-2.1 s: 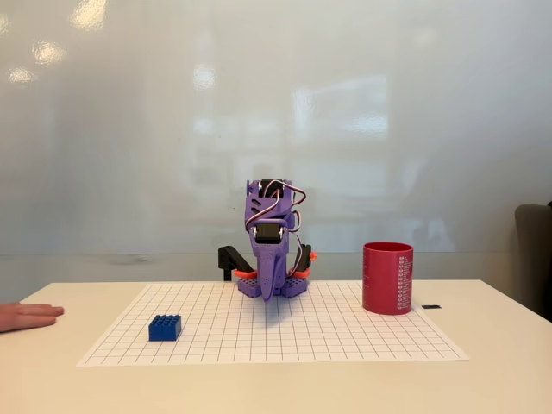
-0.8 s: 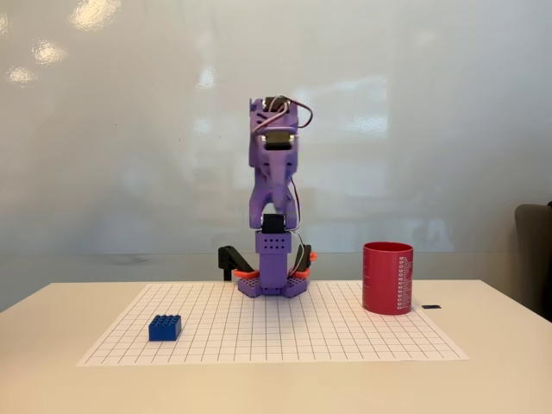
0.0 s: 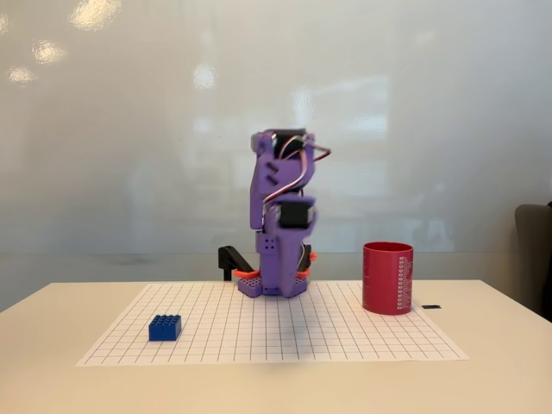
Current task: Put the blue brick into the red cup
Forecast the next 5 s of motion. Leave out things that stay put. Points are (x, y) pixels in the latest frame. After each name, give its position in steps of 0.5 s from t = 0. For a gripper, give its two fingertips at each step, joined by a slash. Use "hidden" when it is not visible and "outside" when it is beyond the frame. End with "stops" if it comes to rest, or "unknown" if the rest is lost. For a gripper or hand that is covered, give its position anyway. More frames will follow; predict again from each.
blue brick: (165, 328) (165, 328) (165, 328) (165, 328) (165, 328) (165, 328) (165, 328) (165, 328) (165, 328) (172, 327) (170, 305)
gripper: (295, 293)/(295, 293) (205, 305)/(205, 305) (165, 296)/(165, 296) (173, 317)/(173, 317) (188, 302)/(188, 302) (194, 298)/(194, 298) (194, 308)/(194, 308) (192, 293)/(103, 298) (204, 309)/(115, 319) (198, 334)/(155, 338) (188, 329)/(168, 330)

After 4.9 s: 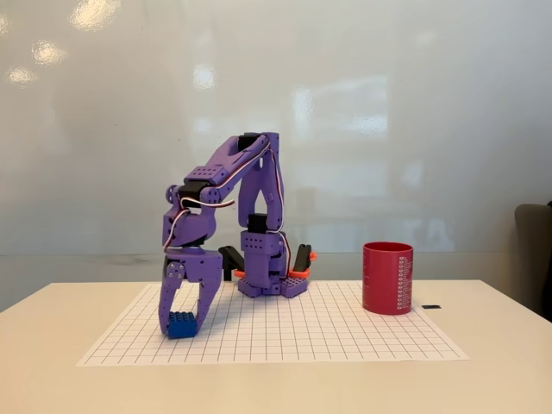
blue brick: (182, 325) (149, 231) (237, 172) (347, 170) (363, 210) (387, 231) (390, 236) hidden hidden hidden hidden
gripper: (194, 335)/(174, 336) (142, 235)/(123, 227) (253, 189)/(244, 175) (352, 183)/(357, 173) (365, 220)/(375, 214) (392, 242)/(404, 238) (388, 233)/(427, 218) (386, 234)/(427, 218) (392, 232)/(392, 232) (328, 207)/(328, 207) (238, 133)/(238, 133)

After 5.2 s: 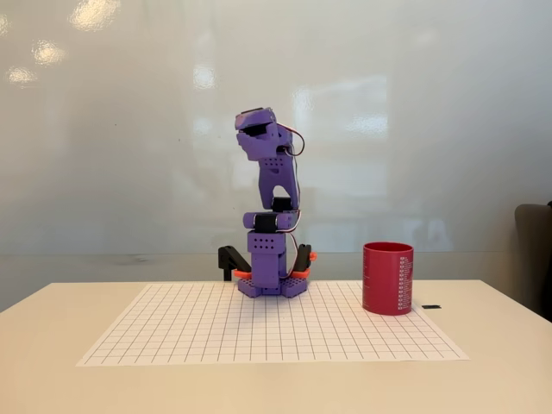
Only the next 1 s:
gripper: (239, 136)/(239, 136) (261, 255)/(261, 255) (278, 303)/(278, 303)

